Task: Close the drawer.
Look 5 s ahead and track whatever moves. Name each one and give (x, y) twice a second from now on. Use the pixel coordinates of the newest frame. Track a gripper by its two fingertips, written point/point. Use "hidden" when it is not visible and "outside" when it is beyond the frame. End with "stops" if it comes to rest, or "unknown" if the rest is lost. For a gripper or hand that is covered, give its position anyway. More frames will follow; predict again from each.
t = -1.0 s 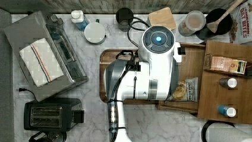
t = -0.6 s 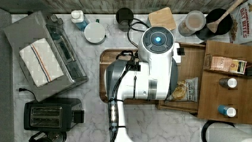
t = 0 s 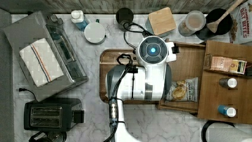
wooden drawer with black handle: (182, 76) (182, 76) (182, 76) (182, 76) (182, 76) (182, 76) (182, 76) (189, 77) (195, 78) (208, 79) (221, 80)
small bag of potato chips: (181, 90) (181, 90) (181, 90) (181, 90) (181, 90) (181, 90) (181, 90) (187, 91) (192, 92) hidden hidden
gripper: (147, 62)/(144, 60) (144, 66)/(141, 65) (144, 67)/(141, 67) (142, 67)/(139, 66) (140, 70)/(137, 69) (140, 72)/(137, 72) (143, 72)/(139, 72) (150, 68)/(147, 68) (161, 71)/(158, 71) (174, 73)/(171, 72) (189, 74)/(186, 74)

